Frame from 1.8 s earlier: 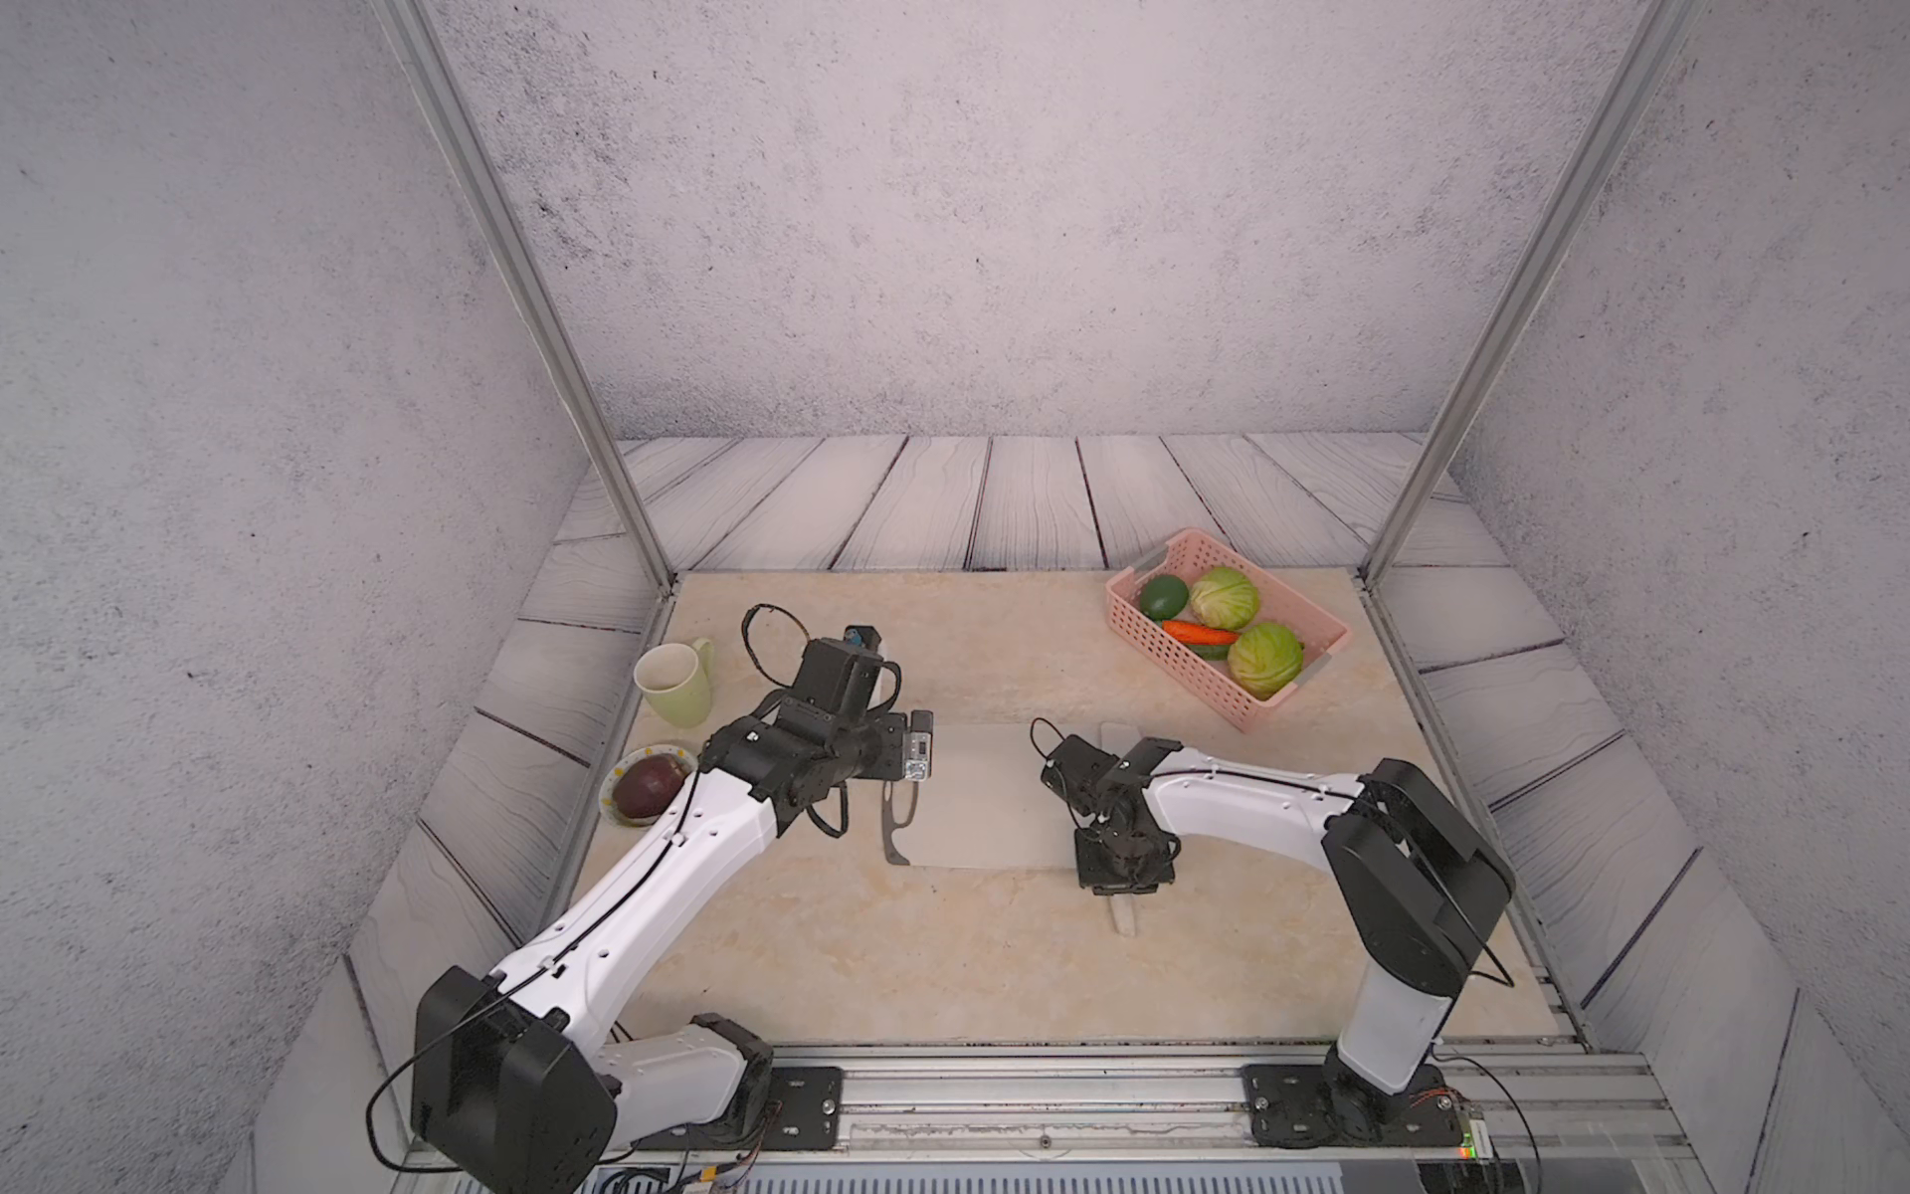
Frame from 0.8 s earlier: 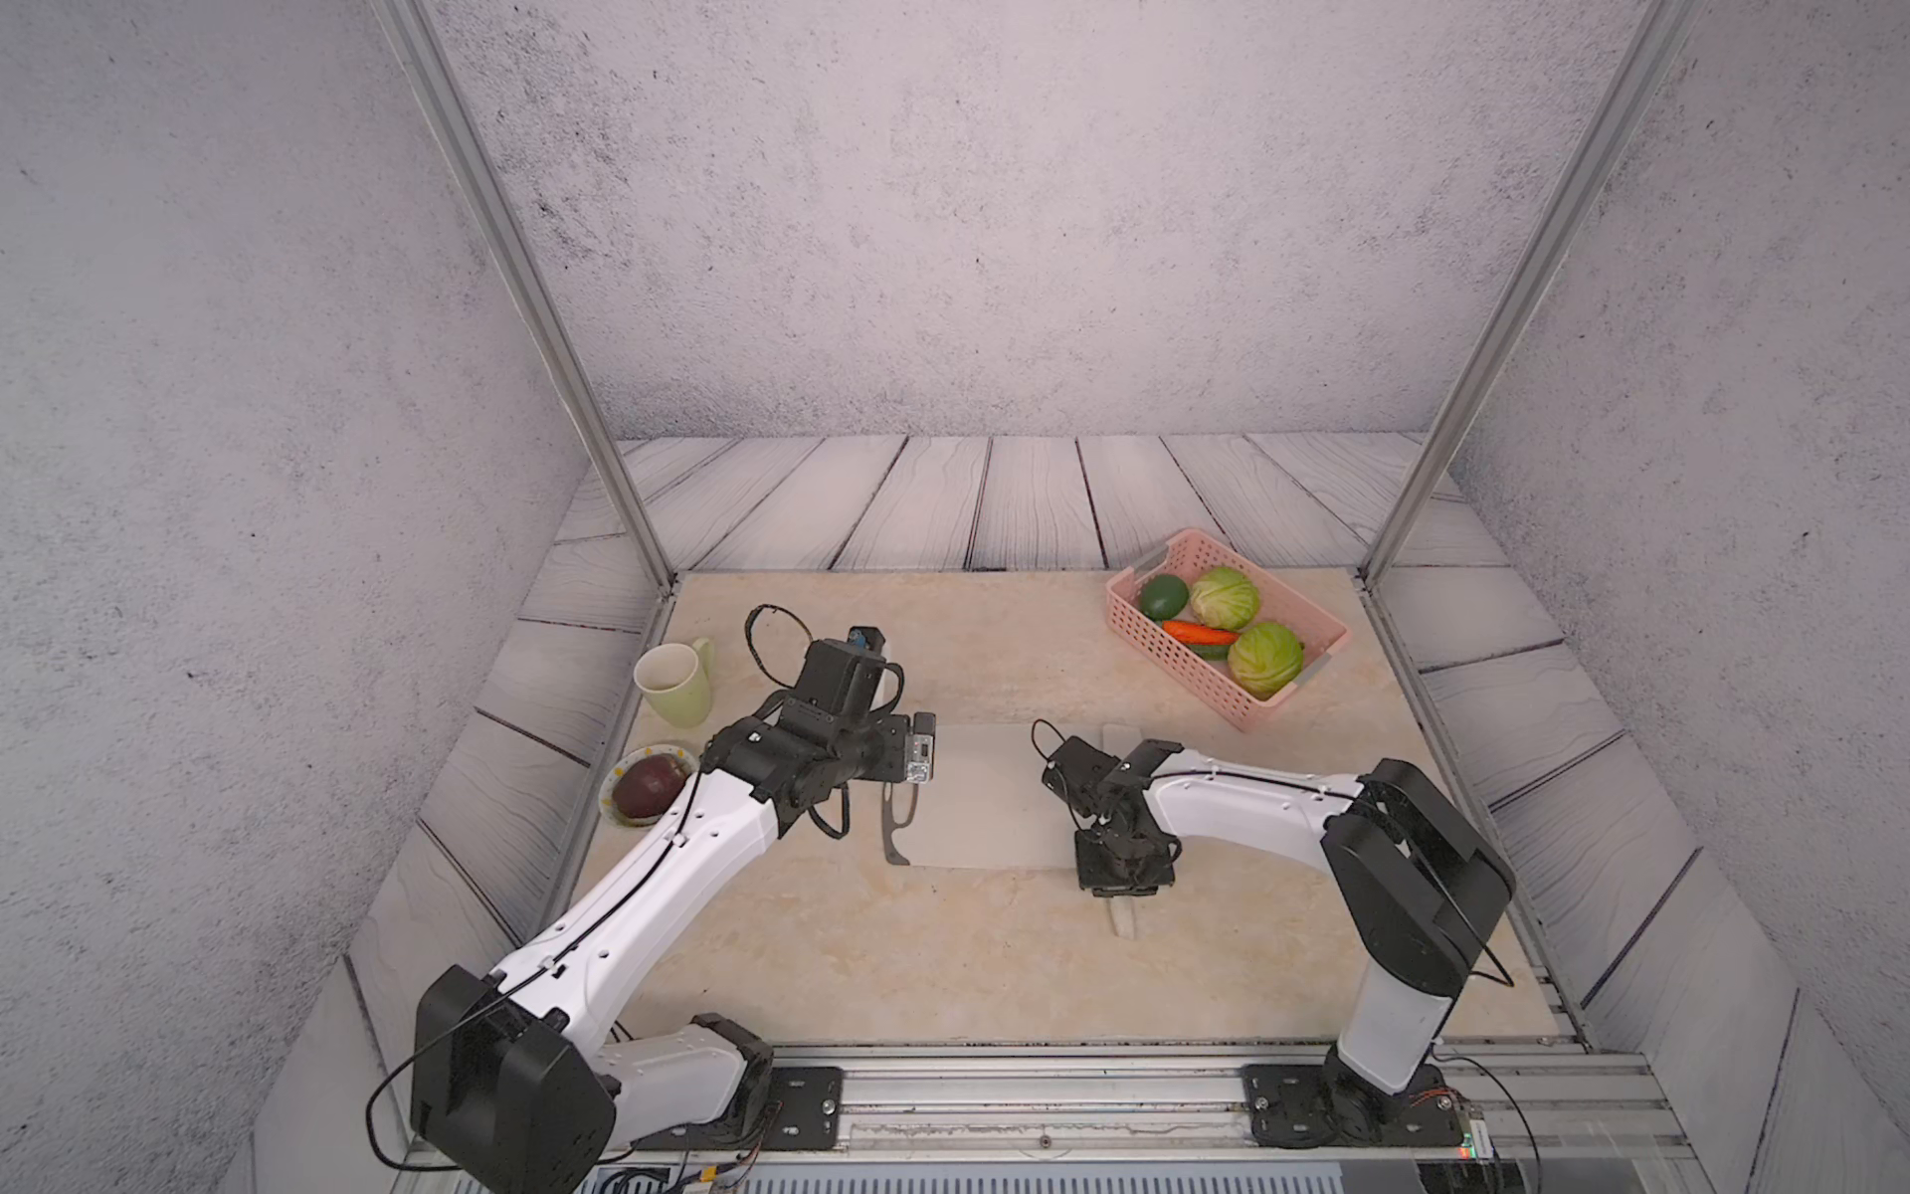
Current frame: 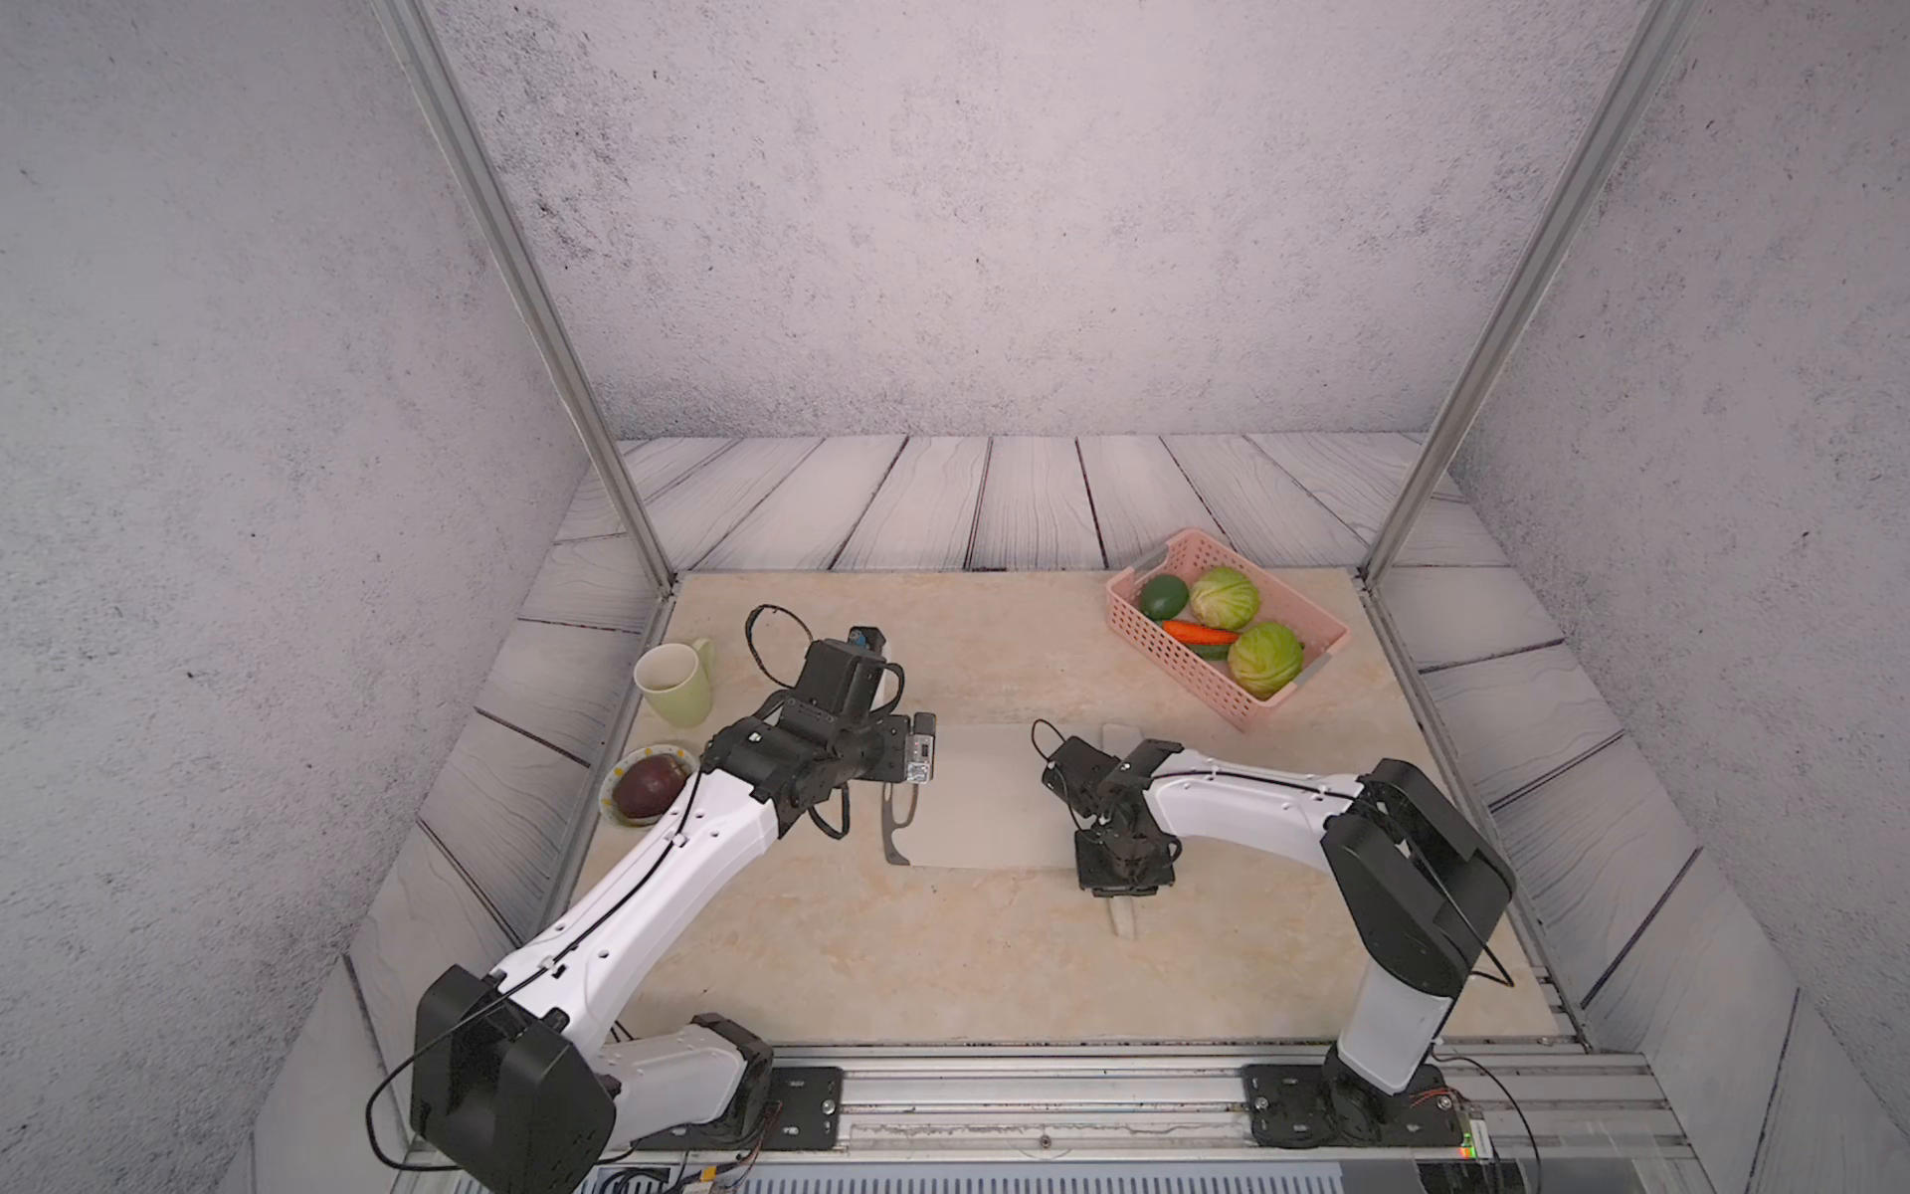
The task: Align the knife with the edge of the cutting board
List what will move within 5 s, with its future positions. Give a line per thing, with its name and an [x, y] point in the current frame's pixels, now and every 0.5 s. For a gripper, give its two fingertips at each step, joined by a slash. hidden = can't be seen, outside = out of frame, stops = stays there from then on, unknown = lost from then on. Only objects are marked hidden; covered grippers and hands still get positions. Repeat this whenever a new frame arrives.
robot's left gripper: [853, 732]/[932, 738] [851, 733]/[930, 739] [851, 733]/[930, 740] [851, 734]/[931, 741] [852, 735]/[931, 742] [851, 734]/[930, 741] [829, 730]/[911, 736] [785, 718]/[870, 716] [735, 739]/[818, 724] [693, 733]/[778, 713] [692, 727]/[774, 709]
robot's right gripper: [1104, 890]/[1125, 890] [1104, 890]/[1126, 890] [1103, 893]/[1129, 891] [1100, 893]/[1133, 890] [1087, 890]/[1141, 886] [1073, 881]/[1151, 872] [1109, 811]/[1186, 813] [1187, 765]/[1264, 783] [1287, 732]/[1363, 772] [1309, 715]/[1383, 756] [1311, 718]/[1384, 757]

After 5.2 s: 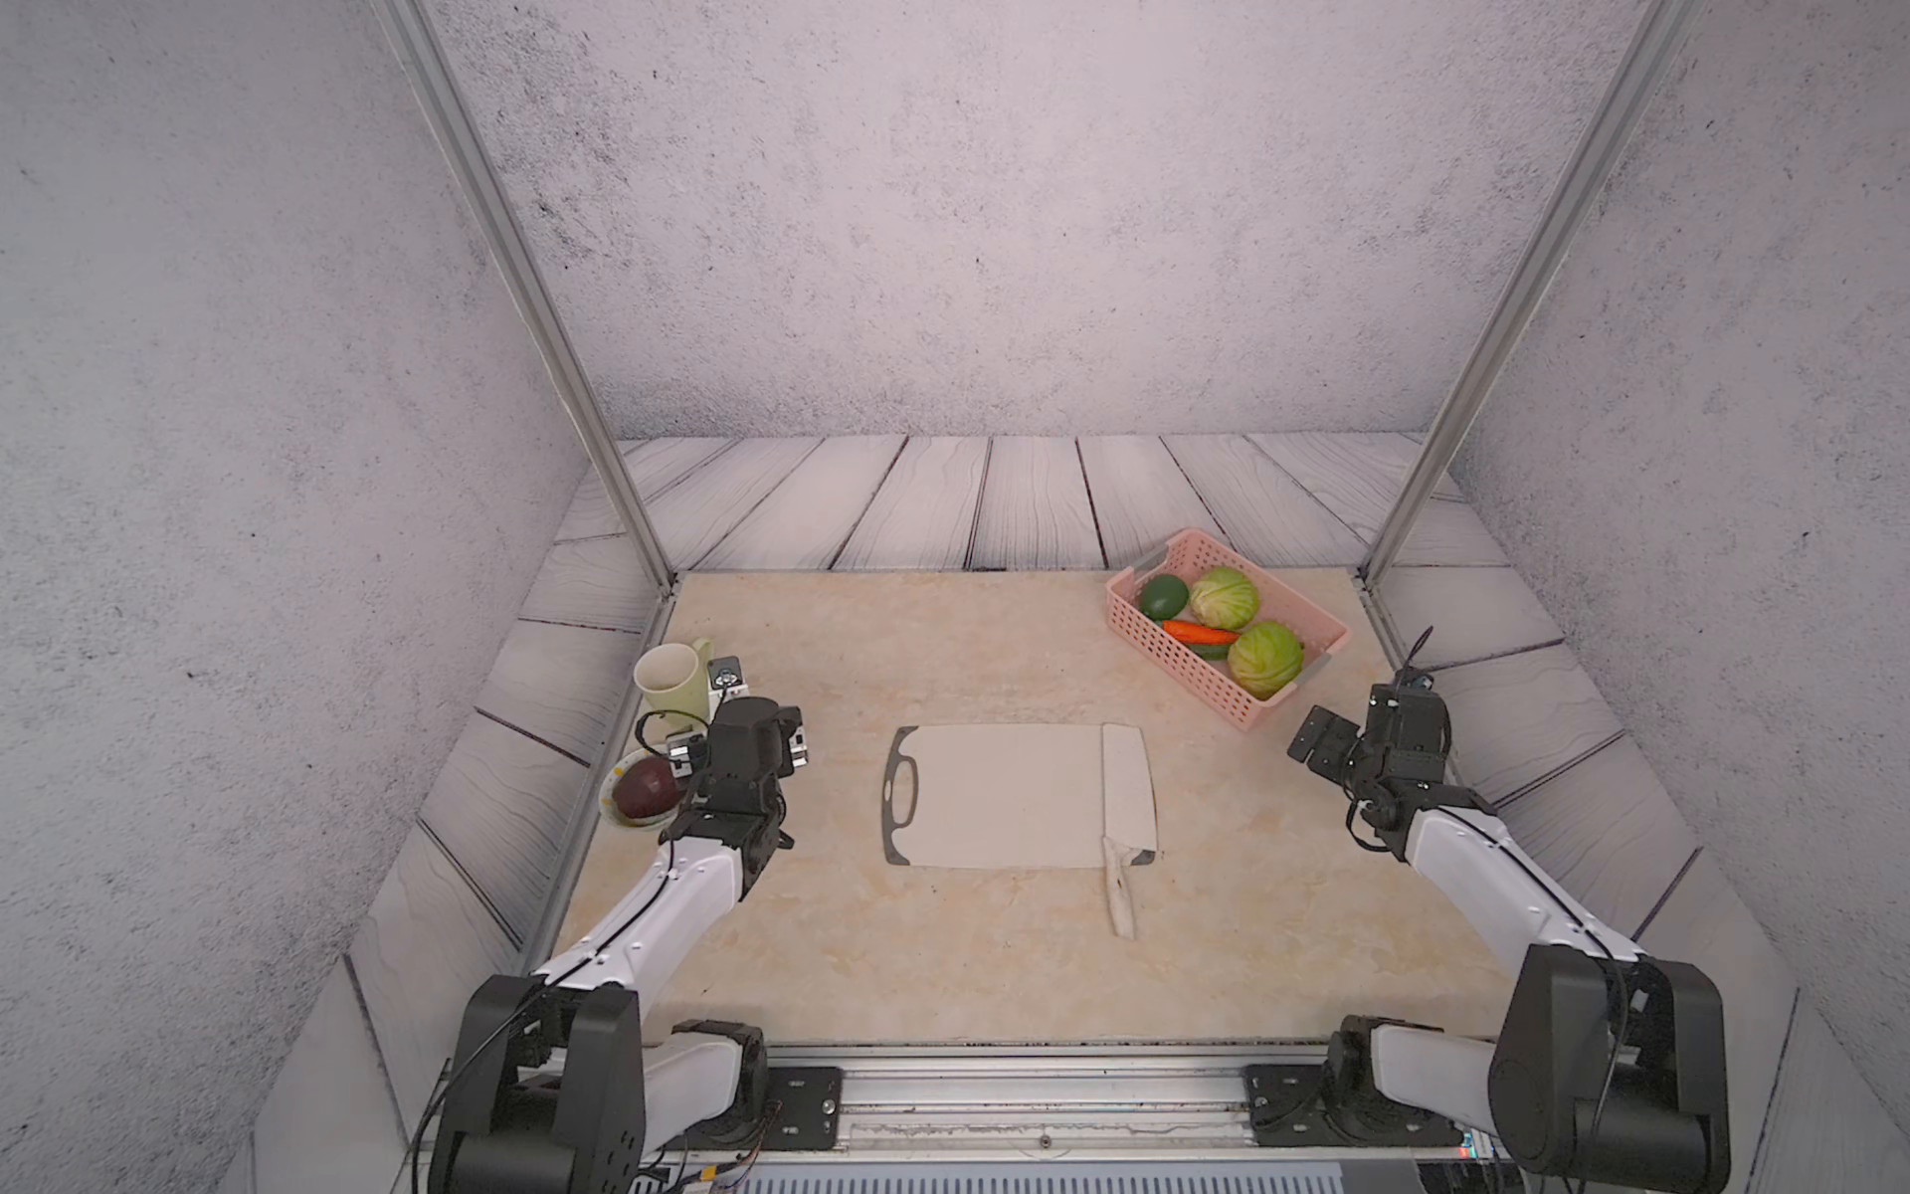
robot's left gripper: [690, 732]/[771, 713] [697, 742]/[776, 725] [702, 738]/[778, 723] [725, 731]/[798, 724] stops
robot's right gripper: [1310, 726]/[1383, 764] [1315, 728]/[1389, 765] [1309, 738]/[1382, 774] [1307, 736]/[1379, 769] [1273, 730]/[1348, 748] [1261, 724]/[1337, 734] stops

